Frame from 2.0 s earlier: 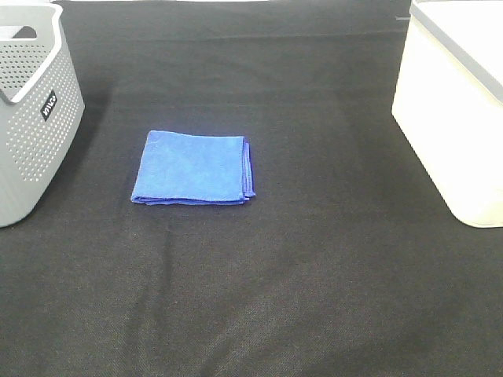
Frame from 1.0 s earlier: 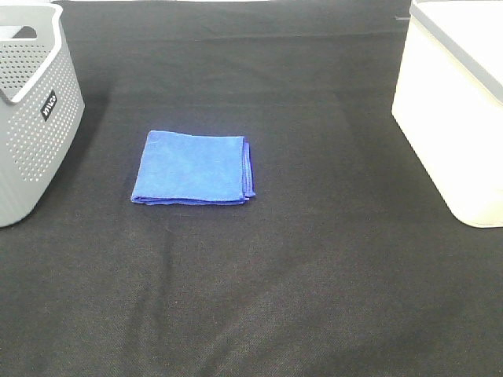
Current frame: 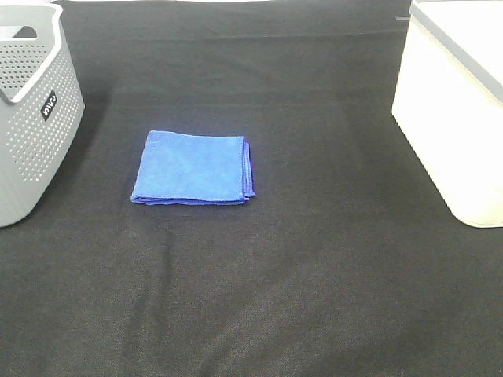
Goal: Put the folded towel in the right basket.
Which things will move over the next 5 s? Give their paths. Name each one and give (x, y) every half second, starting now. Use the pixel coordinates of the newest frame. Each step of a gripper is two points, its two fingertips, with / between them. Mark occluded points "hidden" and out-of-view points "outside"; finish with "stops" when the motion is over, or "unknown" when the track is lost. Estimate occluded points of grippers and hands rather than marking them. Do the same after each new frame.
blue folded towel: (193, 168) (193, 168) (193, 168) (193, 168) (193, 168) (193, 168) (193, 168) (193, 168) (193, 168) (187, 170) (180, 172)
black robot gripper: outside outside outside outside outside (302, 75)/(377, 107) (234, 126)/(300, 152) (208, 137)/(263, 162) (227, 150)/(280, 169) (215, 158)/(255, 172) (198, 165)/(222, 175)

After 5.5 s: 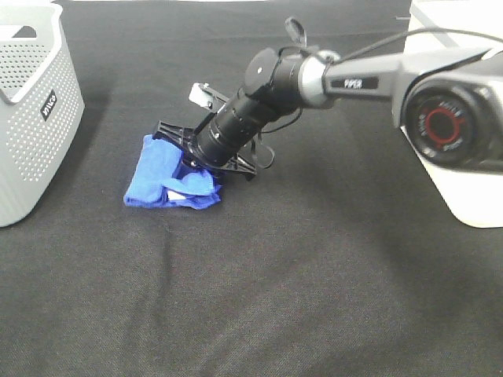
blue folded towel: (173, 174) (270, 38) (474, 2) hidden hidden hidden hidden hidden hidden hidden hidden
black robot gripper: (179, 173)/(187, 177) (278, 27)/(286, 32) outside outside outside outside outside outside outside outside outside

